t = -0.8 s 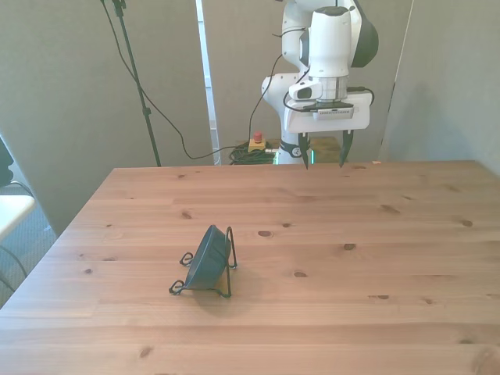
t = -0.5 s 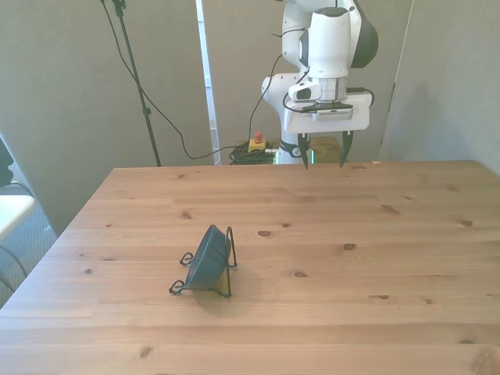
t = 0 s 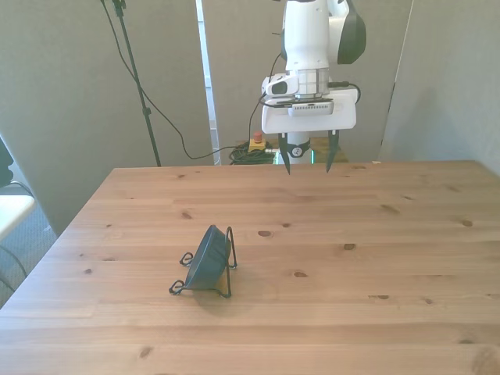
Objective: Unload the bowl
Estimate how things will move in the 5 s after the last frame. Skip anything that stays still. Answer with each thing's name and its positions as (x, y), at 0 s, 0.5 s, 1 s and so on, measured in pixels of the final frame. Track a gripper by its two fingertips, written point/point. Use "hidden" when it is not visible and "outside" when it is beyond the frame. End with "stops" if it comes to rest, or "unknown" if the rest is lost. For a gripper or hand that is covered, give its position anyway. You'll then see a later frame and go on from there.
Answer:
dark blue bowl: (208, 259) (208, 259) (208, 259) (208, 259) (208, 259) (208, 259) (208, 259) (208, 259) (208, 259) (201, 250) (192, 240)
gripper: (291, 170)/(326, 168) (254, 182)/(292, 182) (218, 185)/(256, 186) (189, 207)/(229, 203) (183, 211)/(223, 206) (197, 232)/(235, 219) (210, 241)/(247, 222) (205, 238)/(241, 217) (211, 238)/(232, 225) (216, 237)/(224, 232) (221, 233)/(222, 233)

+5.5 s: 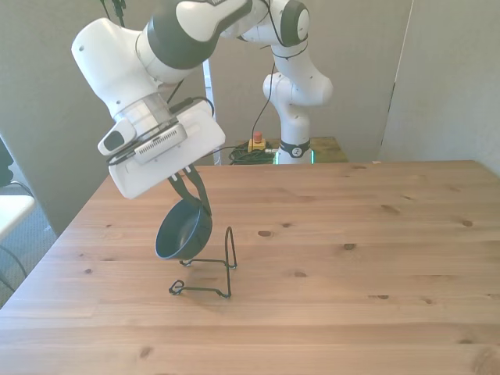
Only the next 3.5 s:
dark blue bowl: (184, 230) (202, 184) (248, 189) (256, 194) (265, 200) (272, 204) stops
gripper: (208, 214)/(208, 214) (224, 170)/(224, 170) (268, 177)/(268, 177) (283, 189)/(283, 189) (289, 197)/(289, 197) (285, 200)/(291, 197) (278, 192)/(296, 185) (248, 156)/(281, 152)

